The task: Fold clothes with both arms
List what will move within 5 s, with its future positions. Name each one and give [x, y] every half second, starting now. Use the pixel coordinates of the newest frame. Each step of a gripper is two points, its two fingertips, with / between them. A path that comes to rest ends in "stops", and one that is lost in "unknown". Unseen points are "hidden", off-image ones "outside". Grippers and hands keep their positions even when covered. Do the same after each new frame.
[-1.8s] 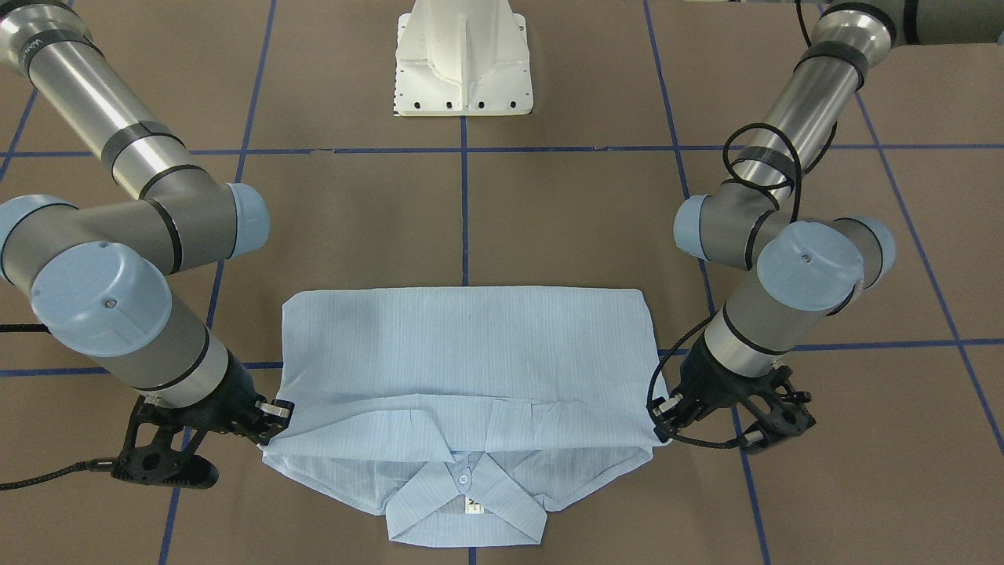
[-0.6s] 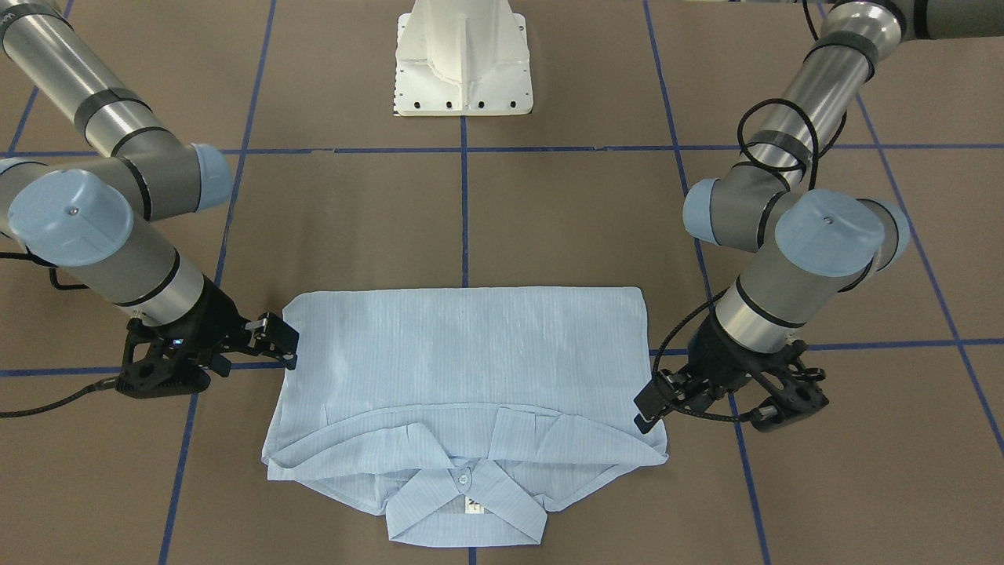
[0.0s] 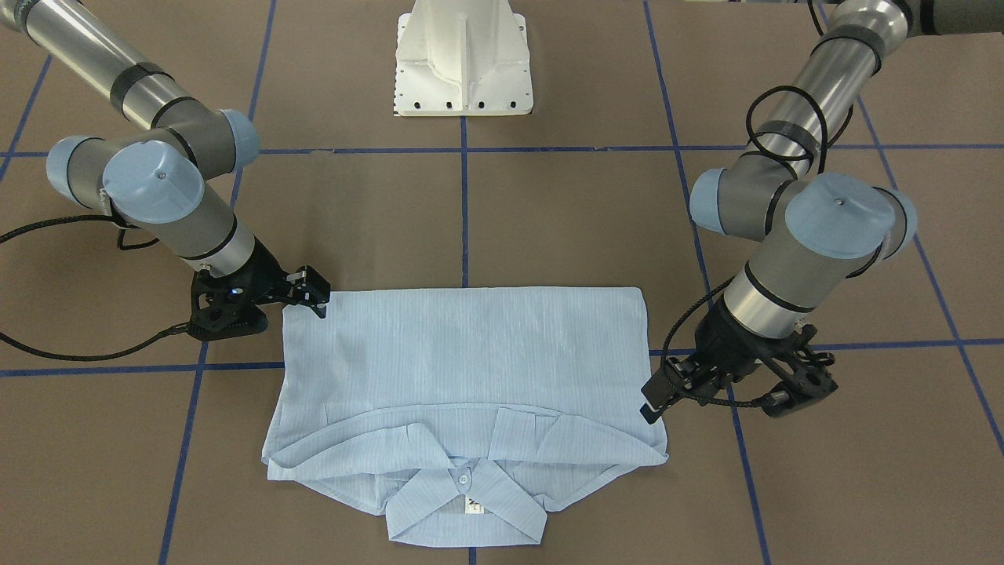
light blue shirt: [466, 399] [466, 399] [452, 381] [406, 325] [360, 268] [349, 248] stops
robot's left gripper: [694, 402]/[646, 417] [697, 398]/[649, 412] [702, 396]/[654, 411] [714, 385]/[667, 399] [725, 376]/[681, 390] [723, 365]/[680, 378] [638, 318]/[592, 328] [555, 266]/[510, 274] [532, 245]/[492, 251] [534, 243]/[495, 249] [529, 248]/[502, 253]
robot's right gripper: [322, 314]/[267, 323] [320, 313]/[281, 319] [296, 301]/[296, 301] [248, 209]/[248, 209] [265, 107]/[264, 108] [305, 63]/[290, 76] [319, 103]/[278, 135] [314, 129]/[267, 162] [307, 135]/[259, 168] stops

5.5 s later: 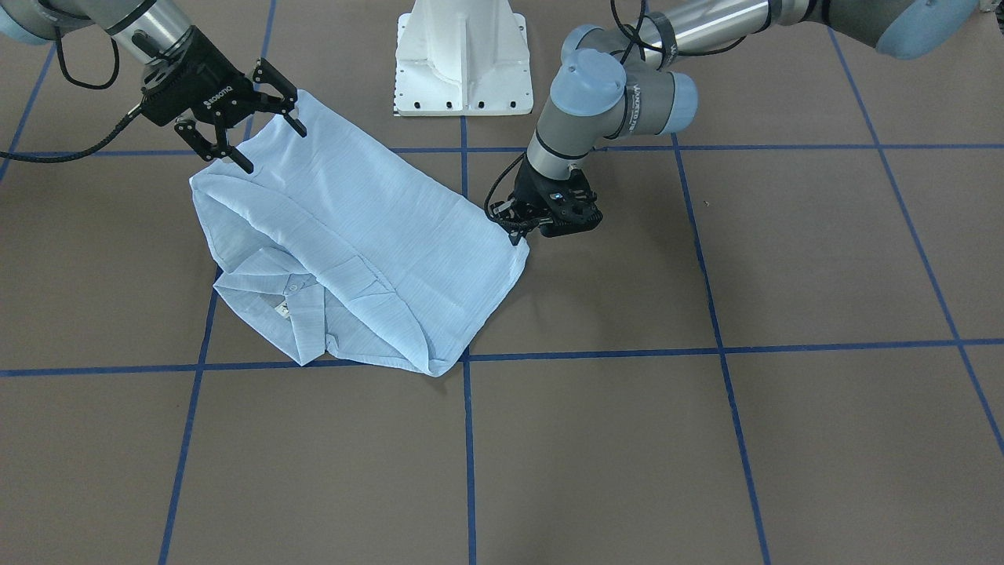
light blue shirt: [348, 245] [402, 285] [456, 326] [473, 344] [479, 355] [483, 364] stops
robot's left gripper: [515, 243]/[514, 243] [562, 291]/[561, 292] [588, 422]/[587, 422] [598, 487]/[596, 488] [619, 480]/[578, 490] [655, 418]/[598, 423] [663, 321]/[604, 320] [653, 287]/[594, 285] [650, 285]/[591, 283] [635, 280]/[578, 278] [618, 273]/[562, 272]
robot's right gripper: [304, 138]/[255, 171] [299, 141]/[250, 174] [297, 150]/[247, 182] [308, 164]/[258, 195] [319, 178]/[268, 208] [380, 200]/[324, 223] [445, 217]/[391, 235] [457, 218]/[408, 234] [452, 221]/[405, 237] [441, 227]/[394, 243] [402, 235]/[352, 252]

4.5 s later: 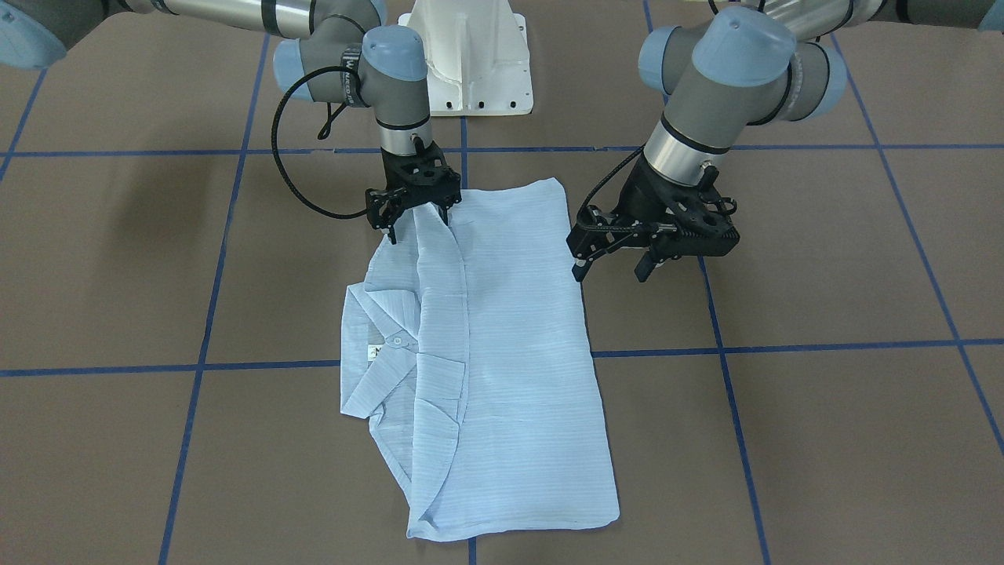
robot's left gripper: [635, 280]/[578, 278] [618, 273]/[562, 272] [609, 270]/[554, 269] [608, 269]/[552, 267] [576, 233]/[525, 235] [561, 195]/[519, 204] [568, 192]/[529, 204] [566, 190]/[531, 202] [562, 189]/[533, 199] [551, 196]/[545, 198] [545, 185]/[545, 185]
robot's right gripper: [441, 227]/[394, 243] [402, 235]/[352, 252] [338, 219]/[285, 234] [378, 226]/[324, 244] [405, 200]/[352, 219] [416, 184]/[361, 200] [416, 184]/[361, 200] [415, 185]/[360, 200] [414, 185]/[359, 201] [414, 186]/[358, 201] [419, 183]/[364, 195]

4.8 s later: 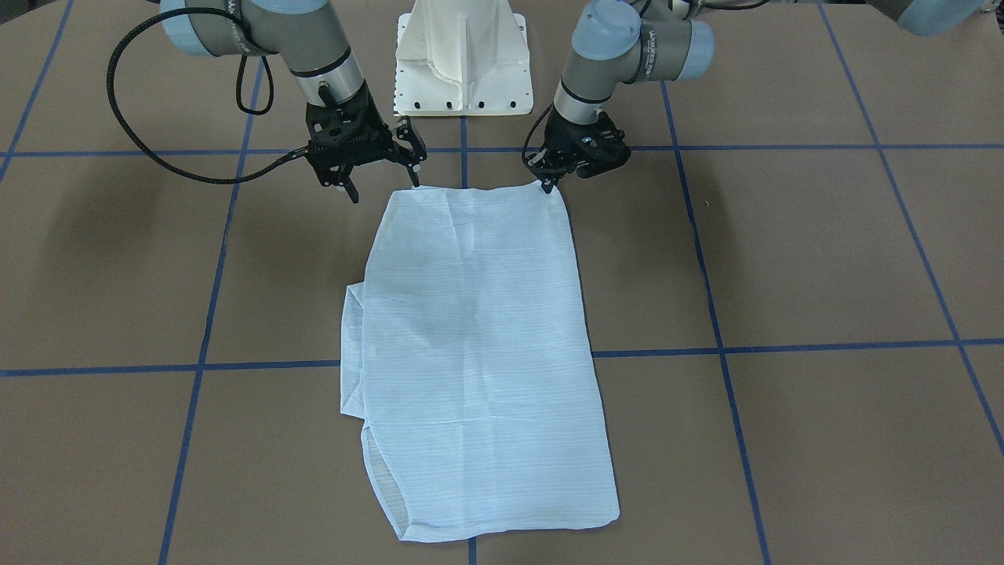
light blue shirt: [479, 367] [479, 365] [479, 364] [479, 364] [479, 364] [479, 364] [479, 364] [479, 364] [479, 363] [479, 363] [477, 338]
robot's right gripper: [415, 185]/[360, 200] [425, 181]/[372, 185] [428, 193]/[380, 184] [431, 200]/[385, 186] [440, 205]/[396, 188] [446, 205]/[402, 189] [444, 204]/[400, 187] [445, 201]/[401, 184] [441, 201]/[407, 189] [431, 201]/[419, 197] [428, 198]/[427, 198]

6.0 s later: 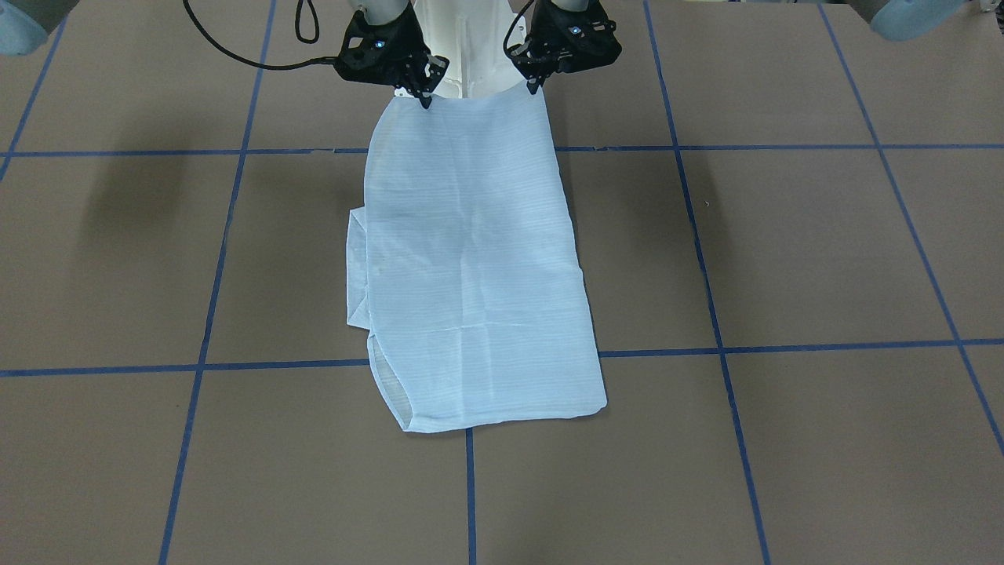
light blue shirt: [474, 265] [468, 232] [468, 244] [469, 263] [471, 275] [474, 285] stops
robot's left gripper: [533, 96]/[532, 96] [527, 70]/[527, 70] [535, 97]/[535, 97] [562, 173]/[561, 173] [573, 220]/[573, 221] [570, 242]/[570, 242] [564, 275]/[563, 275] [567, 303]/[567, 303] [571, 308]/[568, 309] [619, 317]/[579, 338] [680, 318]/[628, 335]
robot's right gripper: [426, 106]/[425, 106] [429, 65]/[428, 65] [426, 102]/[425, 102] [426, 153]/[425, 153] [432, 212]/[431, 212] [452, 274]/[451, 274] [454, 310]/[453, 309] [451, 326]/[450, 326] [457, 329]/[440, 326] [480, 328]/[425, 320] [406, 333]/[343, 330]

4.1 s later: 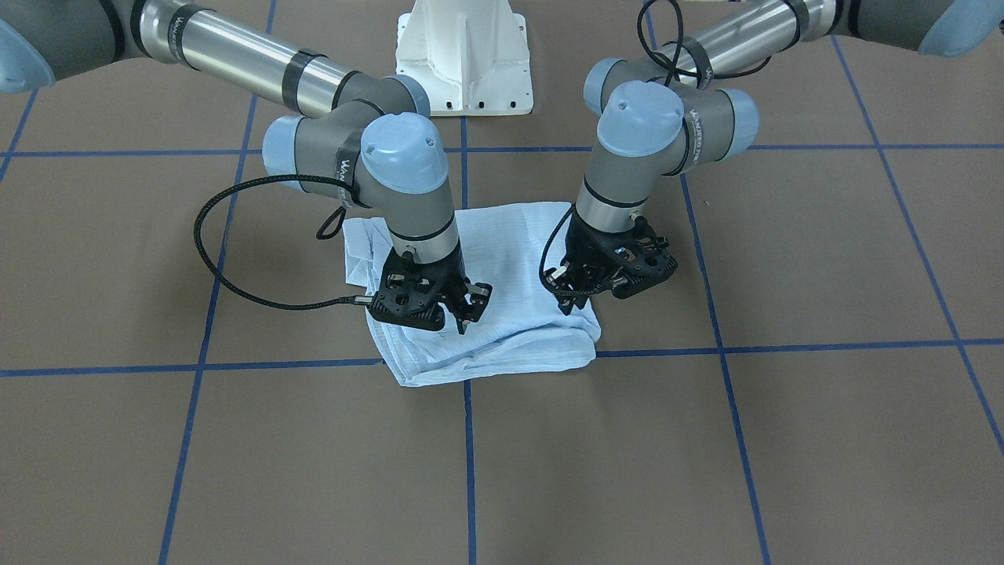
robot's left gripper: [573, 308]/[567, 311] [627, 319]/[584, 342] [698, 312]/[645, 326] [857, 271]/[793, 271] outside/[957, 221] outside/[1000, 208] outside outside stops
robot's right gripper: [462, 330]/[436, 325] [480, 327]/[423, 320] [378, 334]/[313, 333] [158, 337]/[72, 348] outside outside outside outside outside outside outside

